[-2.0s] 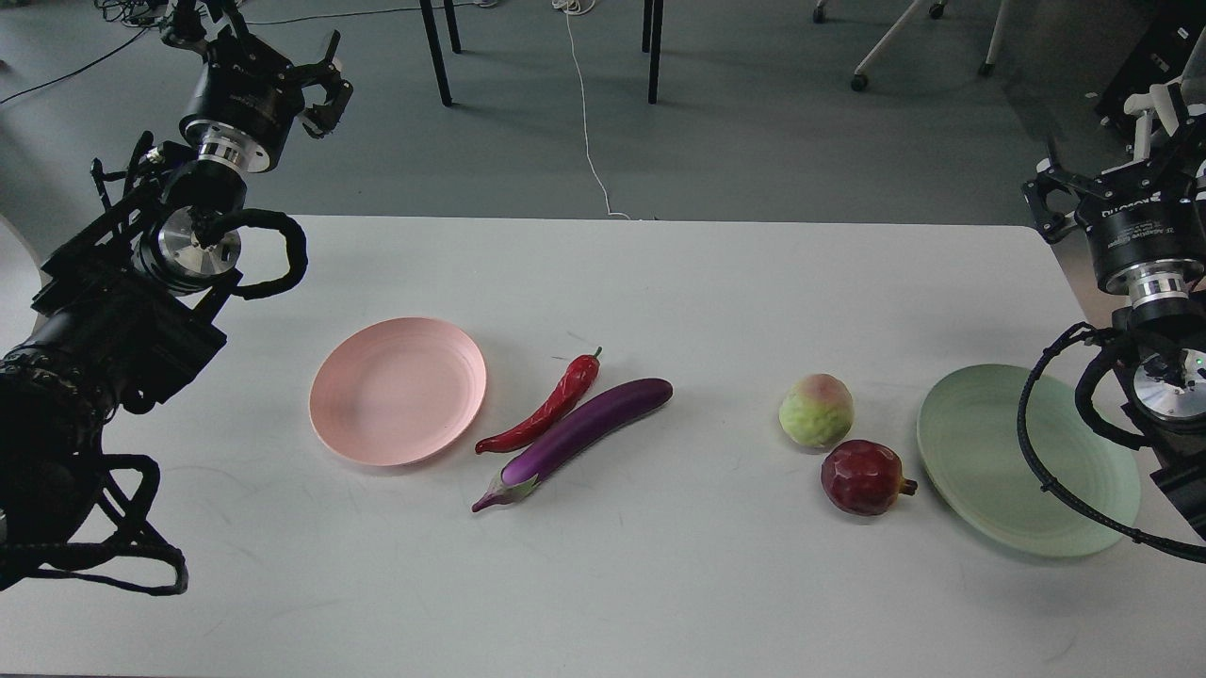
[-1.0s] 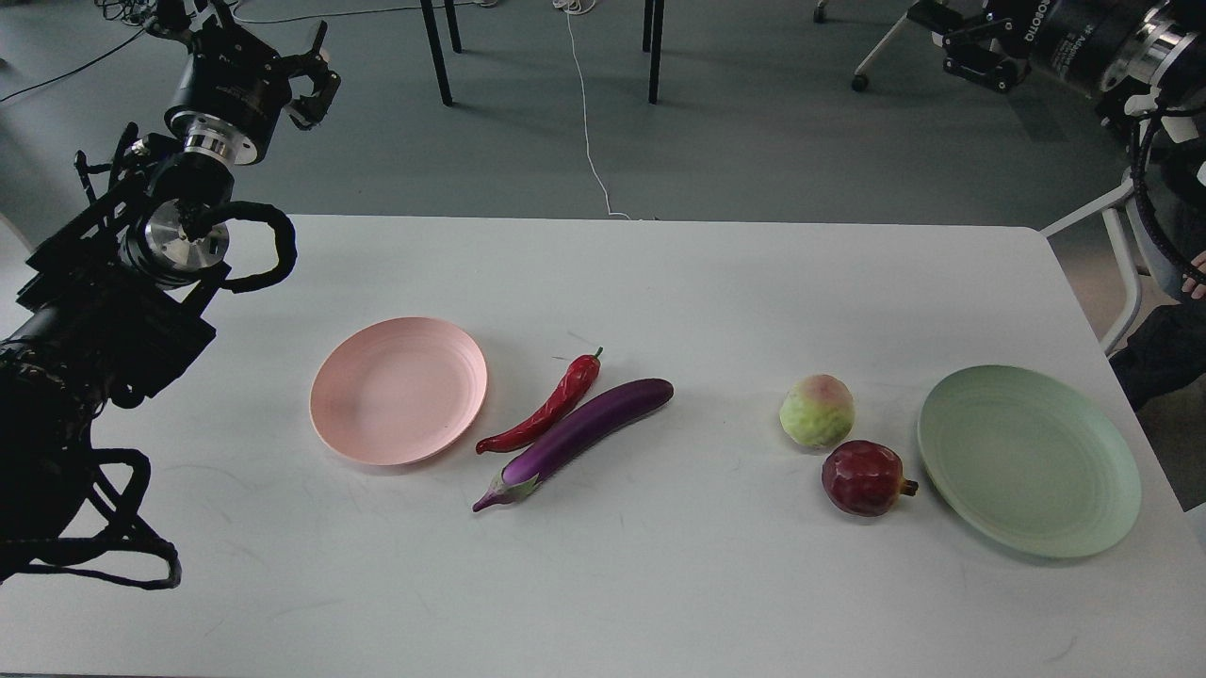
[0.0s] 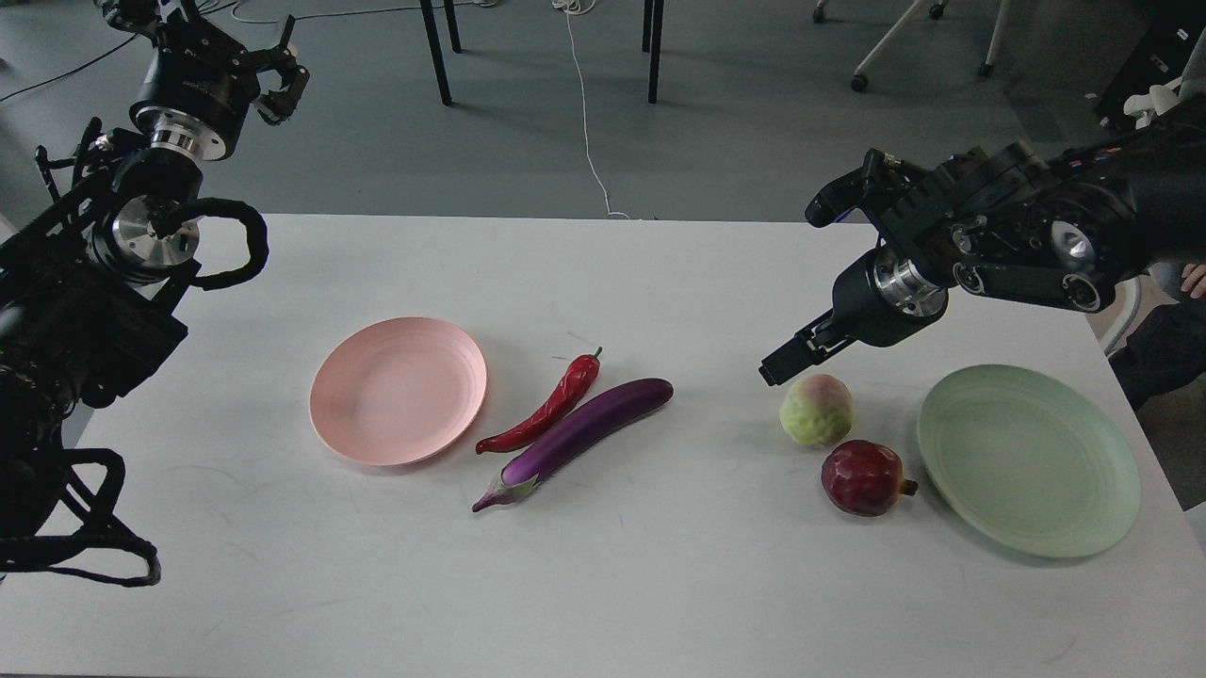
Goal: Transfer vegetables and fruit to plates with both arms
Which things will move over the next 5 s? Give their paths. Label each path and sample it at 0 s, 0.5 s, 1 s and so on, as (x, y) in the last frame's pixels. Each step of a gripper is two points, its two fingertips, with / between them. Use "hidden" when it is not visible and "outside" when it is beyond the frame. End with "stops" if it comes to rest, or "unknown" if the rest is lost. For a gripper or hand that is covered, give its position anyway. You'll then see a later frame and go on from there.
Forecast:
green-pink peach: (816, 411) (816, 411) (813, 412) (839, 414) (936, 427) (1027, 439) stops
robot's left gripper: outside/(281, 15) outside/(278, 13) outside/(271, 12) outside/(260, 9) outside/(245, 3) outside outside outside outside stops
robot's right gripper: (770, 377)/(828, 342) (783, 405)/(837, 370) (785, 418)/(836, 384) (800, 415)/(837, 389) (936, 326)/(983, 312) (1011, 447)/(1065, 435) (1015, 416)/(1085, 401) (834, 366)/(891, 332) (825, 467)/(863, 410) (845, 514)/(879, 455) (844, 506)/(867, 463)

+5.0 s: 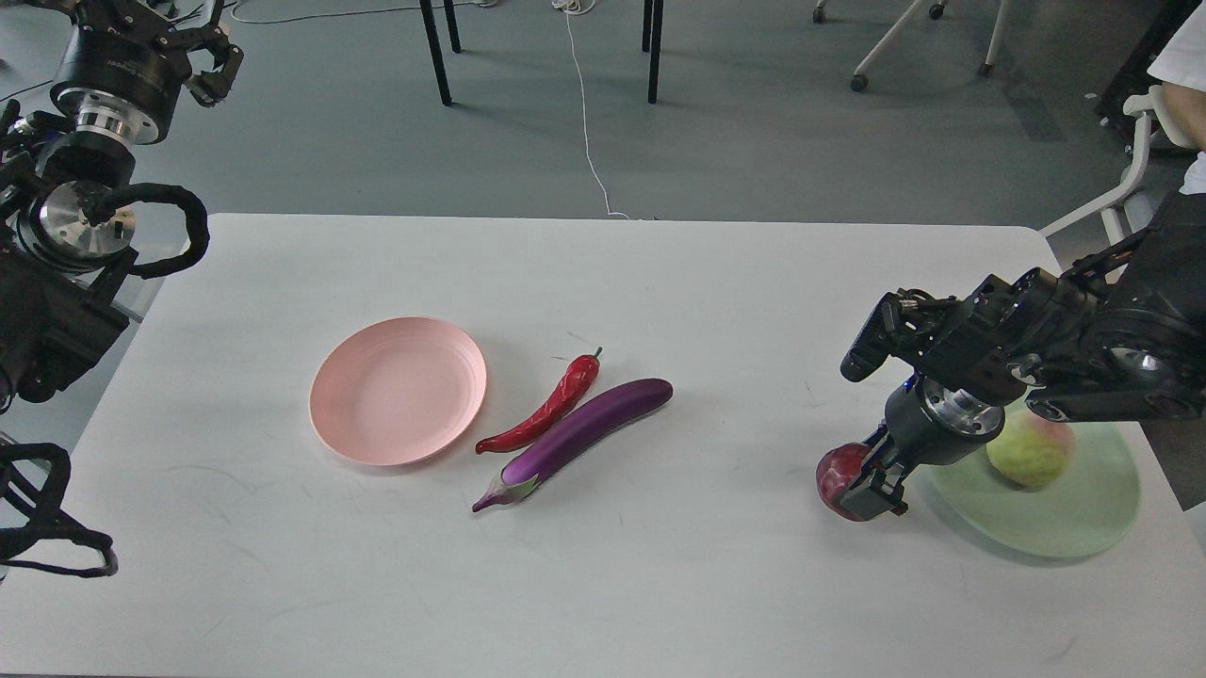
dark red pomegranate: (857, 482) (952, 412) (970, 432) (973, 445) stops
purple eggplant: (575, 437) (575, 437) (575, 437) (575, 437) (575, 437) (575, 437) (575, 437) (575, 437) (573, 436) (576, 439) (543, 396)
robot's left gripper: outside outside outside outside outside/(319, 2) (547, 134)/(506, 167) (653, 372)/(609, 322) (638, 429)/(609, 377) (615, 454)/(584, 407) (596, 436)/(588, 424) (598, 362)/(591, 353)
robot's right gripper: (843, 504)/(867, 461) (935, 430)/(970, 395) (970, 470)/(1018, 431) (946, 448)/(1001, 410) (858, 156)/(904, 177) outside/(959, 83) (1098, 37)/(1019, 122) (1170, 130)/(1068, 193) (1180, 142)/(1077, 204) (1188, 137)/(1083, 199) (1199, 127)/(1091, 190)

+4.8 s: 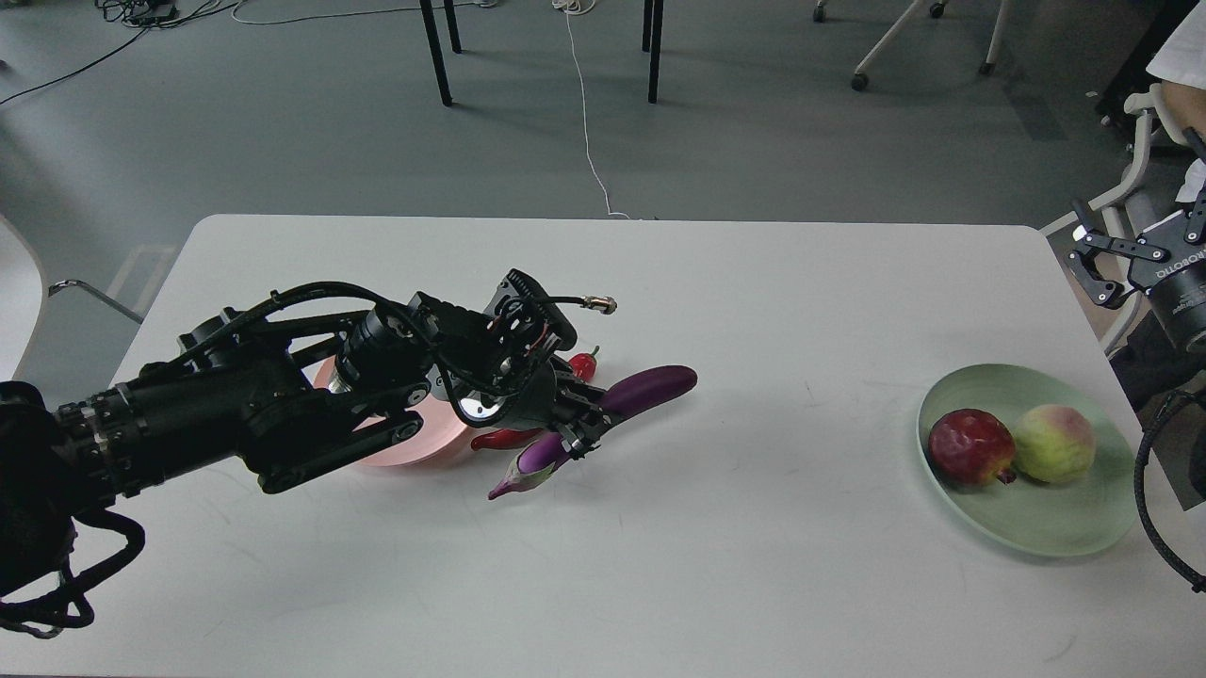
purple eggplant: (596, 422) (458, 353) (394, 376) (369, 383) stops
red chili pepper: (546, 405) (546, 405) (546, 405) (546, 405) (546, 405) (546, 405) (546, 405) (537, 338) (467, 342) (432, 389) (432, 405)
robot's left gripper: (609, 418)/(602, 409) (471, 314)/(460, 307) (417, 373)/(387, 357) (418, 351)/(376, 328) (593, 340)/(557, 305) (591, 414)/(560, 375) (562, 412)/(546, 393) (577, 379)/(568, 369) (460, 331)/(447, 323) (441, 395)/(397, 366) (462, 171)/(410, 190)
robot's right gripper: (1192, 133)/(1086, 195) (1203, 125)/(1094, 187) (1202, 114)/(1091, 176) outside/(1102, 167) outside/(1139, 174) outside/(1147, 173) outside/(1146, 173) outside/(1146, 169) outside/(1159, 166) outside/(1163, 162) outside/(1178, 137)

